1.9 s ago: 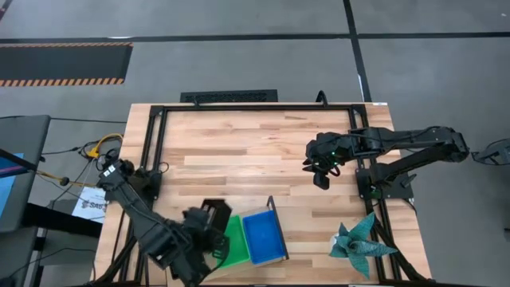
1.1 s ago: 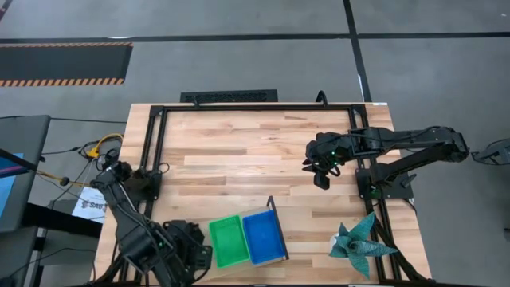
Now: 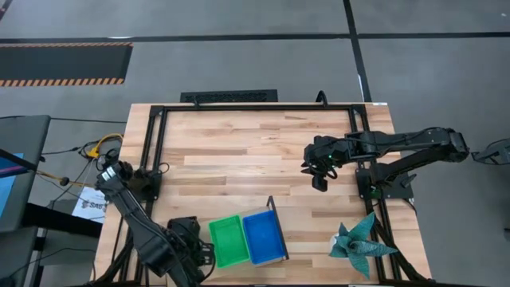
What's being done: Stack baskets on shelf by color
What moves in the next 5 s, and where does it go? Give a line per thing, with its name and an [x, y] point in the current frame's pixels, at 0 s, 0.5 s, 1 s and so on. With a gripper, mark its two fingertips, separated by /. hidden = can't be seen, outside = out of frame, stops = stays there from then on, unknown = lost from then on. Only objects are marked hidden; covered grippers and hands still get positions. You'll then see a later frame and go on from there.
robot's left gripper: [189, 254]/[189, 254] [186, 255]/[186, 255] [186, 251]/[191, 252] [185, 255]/[195, 256] [193, 245]/[200, 246] [197, 246]/[204, 247] [225, 211]/[230, 217] [221, 190]/[224, 198] [192, 175]/[193, 182] [174, 197]/[168, 203] [177, 195]/[173, 201]
robot's right gripper: [302, 172]/[302, 166] [302, 172]/[302, 166] [302, 172]/[302, 166] [298, 186]/[298, 180] [301, 197]/[300, 190] [300, 197]/[299, 190] [307, 190]/[305, 183] [339, 166]/[337, 158] [368, 167]/[364, 160] [336, 180]/[332, 174] [328, 179]/[325, 173]

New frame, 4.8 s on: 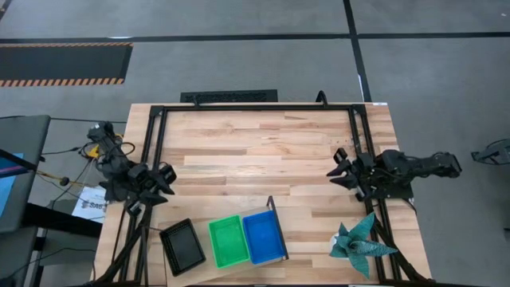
robot's left gripper: [174, 195]/[169, 201] [180, 203]/[175, 209] [184, 204]/[180, 210] stops
robot's right gripper: [331, 180]/[327, 174] [327, 184]/[324, 178] [323, 187]/[321, 180] [323, 186]/[320, 180] stops

